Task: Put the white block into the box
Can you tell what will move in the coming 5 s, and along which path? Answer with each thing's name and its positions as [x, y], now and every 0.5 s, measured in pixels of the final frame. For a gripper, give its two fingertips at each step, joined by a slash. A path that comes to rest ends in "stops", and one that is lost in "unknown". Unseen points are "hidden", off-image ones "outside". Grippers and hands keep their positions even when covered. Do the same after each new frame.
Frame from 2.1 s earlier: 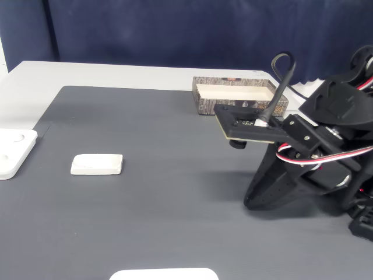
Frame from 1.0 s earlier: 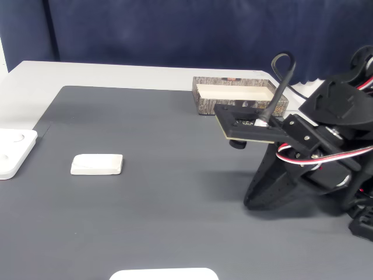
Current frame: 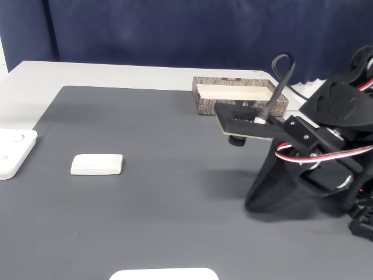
gripper: [247, 204]/[247, 205] [239, 176]/[239, 176] [207, 151]/[207, 151] [157, 135]/[157, 135] [122, 139]/[122, 139] [100, 142]/[100, 142] [95, 144]/[95, 144] [97, 150]/[97, 150] [94, 151]/[94, 151] [91, 145]/[91, 145] [92, 146]/[92, 146]

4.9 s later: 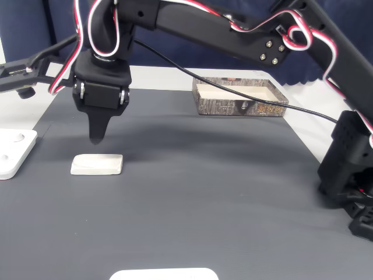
gripper: [92, 146]/[92, 146] [94, 144]/[78, 153] [96, 141]/[67, 157] [98, 147]/[70, 164] [93, 151]/[66, 167] [91, 151]/[64, 167] [90, 156]/[64, 172] [88, 159]/[62, 176] [88, 159]/[61, 176] [95, 161]/[74, 175] [96, 163]/[82, 172]

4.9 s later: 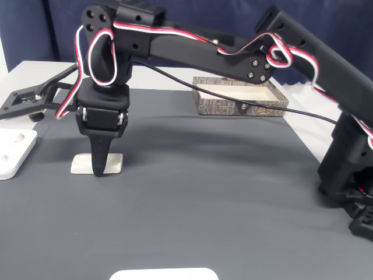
white block: [97, 163] [97, 163] [102, 163] [105, 142] [125, 114] [164, 95] [204, 78] [232, 74] [237, 83] [236, 89] [233, 92]
gripper: [96, 163]/[82, 173] [96, 162]/[86, 170] [100, 163]/[90, 170] [105, 142]/[94, 149] [125, 114]/[114, 118] [168, 93]/[157, 95] [200, 75]/[189, 73] [237, 74]/[227, 70] [233, 77]/[226, 72] [231, 83]/[224, 78] [229, 86]/[222, 81]

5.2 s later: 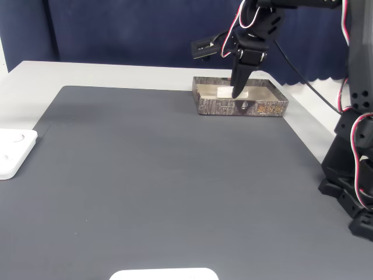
gripper: [228, 86]/[222, 81] [226, 86]/[212, 75] [222, 83]/[206, 69] [219, 62]/[200, 45] [224, 58]/[203, 44] [224, 68]/[207, 63] [210, 87]/[210, 87] [207, 152]/[207, 152] [221, 171]/[221, 171] [218, 173]/[218, 174] [232, 185]/[232, 185]

